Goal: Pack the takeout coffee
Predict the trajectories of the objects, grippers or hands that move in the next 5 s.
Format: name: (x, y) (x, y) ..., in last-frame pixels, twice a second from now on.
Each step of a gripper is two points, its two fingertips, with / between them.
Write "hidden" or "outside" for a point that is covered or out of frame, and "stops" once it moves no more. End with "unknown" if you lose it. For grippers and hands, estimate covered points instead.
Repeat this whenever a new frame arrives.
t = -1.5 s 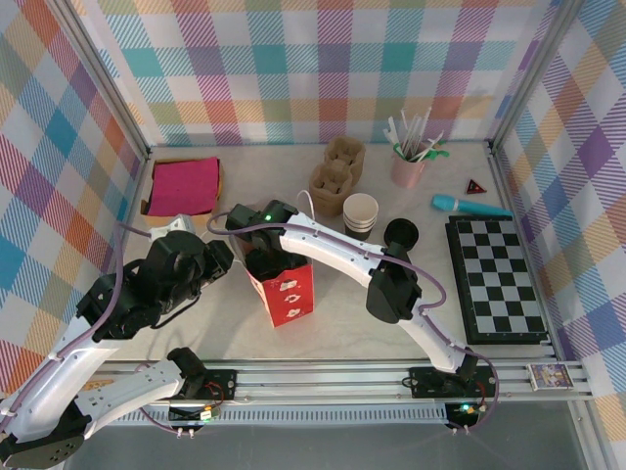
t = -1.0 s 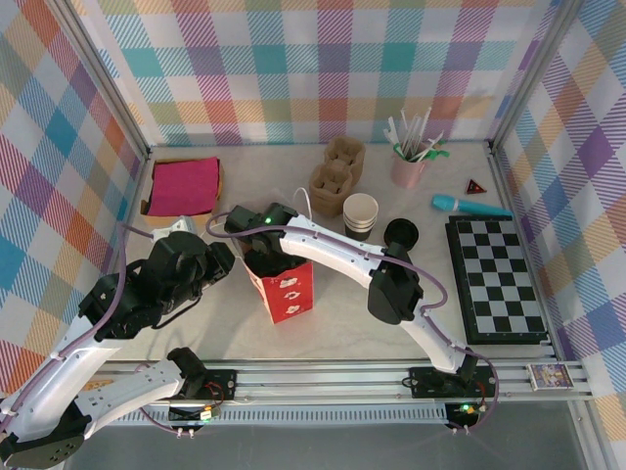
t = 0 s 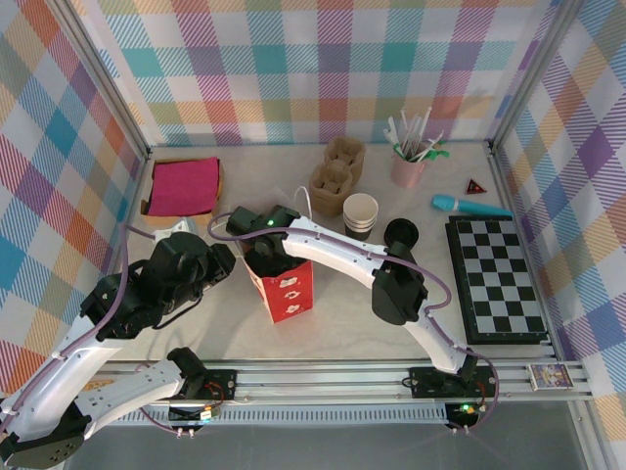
robot's right gripper: (263, 269)/(291, 258) (263, 269)/(291, 258) (263, 268)/(291, 257) (262, 266)/(290, 255) (261, 265)/(289, 254) (261, 265)/(289, 255) (261, 264)/(289, 253) (262, 260)/(290, 249) (261, 259)/(288, 248) (259, 260)/(286, 248) (257, 250)/(285, 238)

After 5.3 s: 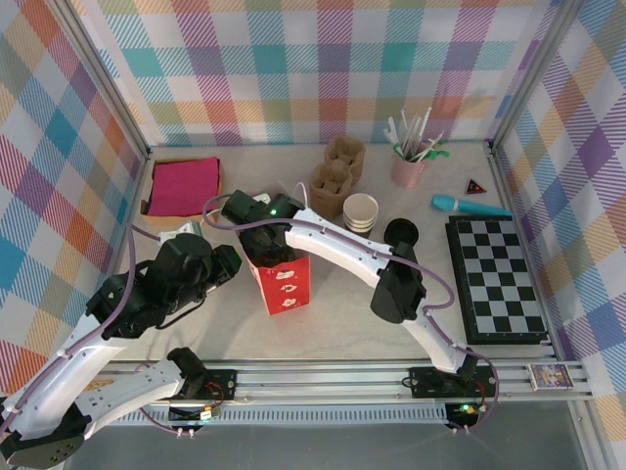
robot's left gripper: (222, 263)/(235, 255) (222, 264)/(238, 254) (239, 260)/(257, 251) (252, 255)/(257, 253) stops

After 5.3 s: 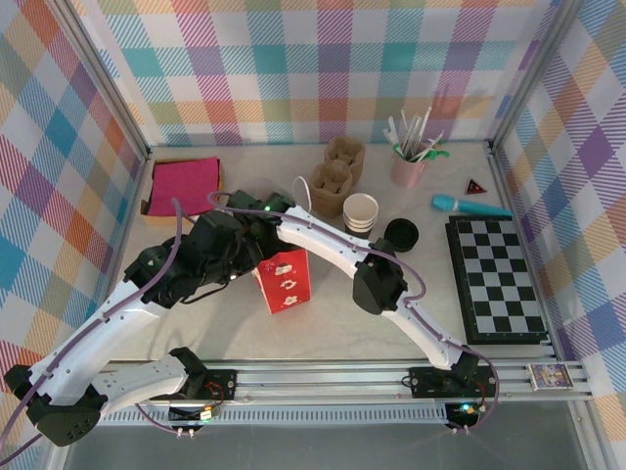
red and cream paper bag: (274, 251) (274, 250) (275, 249) (278, 248) (280, 250) (281, 250) (282, 251) (283, 251) (287, 251) (291, 251) (323, 245)
coffee cup with black lid: hidden hidden hidden hidden hidden hidden hidden hidden (281, 240) (284, 238) (311, 231)
robot's left gripper: (250, 255)/(256, 253) (249, 256)/(257, 252) (248, 257)/(257, 252) (247, 256)/(257, 251) (247, 256)/(257, 251) (247, 256)/(257, 251) (247, 255)/(257, 250) (245, 256)/(259, 249) (240, 253)/(262, 243) (241, 237)/(264, 226) (236, 222)/(261, 213)
robot's right gripper: (257, 253)/(283, 243) (257, 253)/(283, 243) (256, 253)/(285, 243) (262, 258)/(294, 245) (265, 257)/(298, 244) (266, 257)/(300, 244) (264, 250)/(299, 238) (265, 246)/(300, 235) (264, 234)/(301, 224) (264, 212)/(305, 203) (257, 192)/(299, 182)

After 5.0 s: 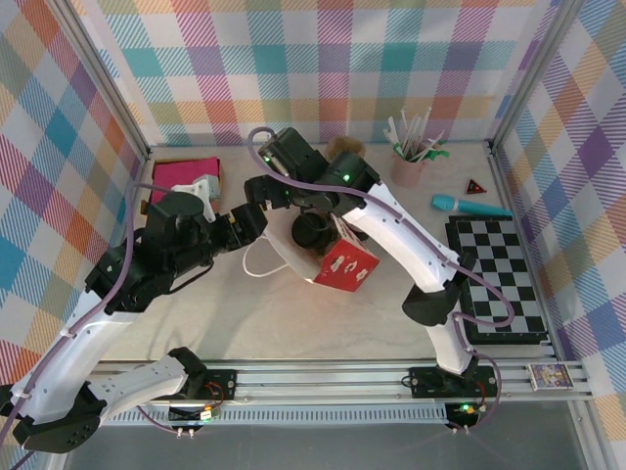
red and cream paper bag: (323, 245) (322, 239) (328, 231) (333, 225) stops
green straw: (403, 159) (403, 159) hidden hidden (403, 159) (403, 159) (403, 159) hidden hidden hidden (382, 128)
robot's left gripper: (236, 222)/(261, 213) (237, 219)/(262, 210) (246, 215)/(270, 206) (214, 194)/(236, 180) (201, 204)/(222, 187) (199, 210)/(219, 192) (197, 215)/(216, 197) (195, 217)/(215, 200) (194, 217)/(213, 200) (193, 215)/(212, 199) (191, 204)/(210, 187)
robot's right gripper: (257, 193)/(299, 182) (260, 189)/(301, 180) (263, 189)/(303, 184) (337, 110)/(376, 115) (389, 118)/(419, 125) (387, 131)/(409, 135) (387, 138)/(408, 140) (388, 150)/(404, 150) (397, 148)/(399, 148) (398, 139)/(399, 139) (393, 120)/(394, 120)

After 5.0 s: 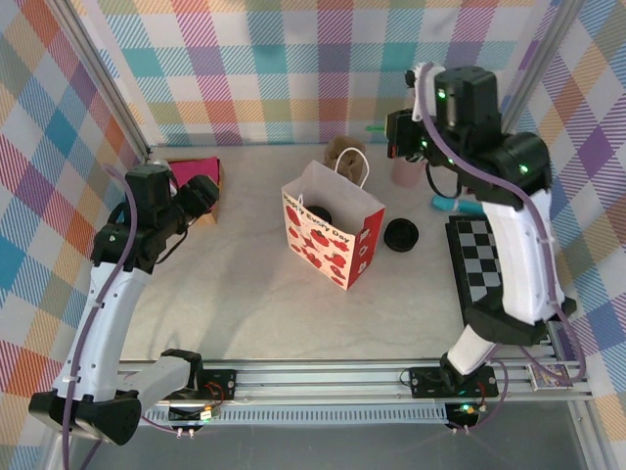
green straw: (382, 128) (364, 193) (353, 224) hidden hidden hidden hidden hidden hidden hidden hidden
robot's left gripper: (191, 204)/(210, 187) (187, 202)/(206, 185) (183, 201)/(202, 185) (192, 192)/(212, 179) (202, 197)/(222, 191) (203, 198)/(221, 194) (203, 201)/(216, 198) (204, 203)/(213, 201) (209, 202)/(209, 202) (207, 194)/(208, 193) (203, 174)/(204, 174)
robot's right gripper: (393, 120)/(394, 120) (382, 177)/(383, 176) (344, 211)/(364, 206) (341, 175)/(373, 168) (348, 192)/(377, 187) (353, 199)/(380, 195) (352, 200)/(378, 198) (353, 200)/(379, 198) (353, 199)/(378, 197) (354, 196)/(378, 194) (353, 193)/(377, 192)

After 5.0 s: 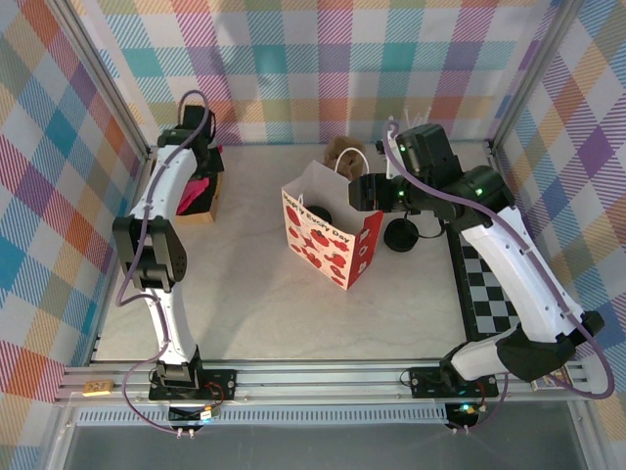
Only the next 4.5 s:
pink napkin: (190, 178) (202, 160) (239, 129) (275, 99) (304, 94) (318, 132) (320, 162) (326, 175) (330, 189) (332, 204)
robot's left gripper: (203, 173)/(203, 172) (202, 144)/(202, 144) (223, 75)/(223, 75) (261, 38)/(262, 38) (298, 58)/(298, 58) (307, 99)/(307, 99) (311, 142)/(311, 142) (326, 139)/(326, 139) (334, 162)/(334, 162) (333, 185)/(346, 177)
robot's right gripper: (353, 193)/(377, 192) (363, 191)/(386, 189) (380, 189)/(402, 188) (396, 200)/(416, 201) (406, 207)/(424, 209) (413, 216)/(429, 219) (412, 218)/(427, 220) (398, 209)/(414, 211) (380, 186)/(399, 186) (370, 176)/(389, 176)

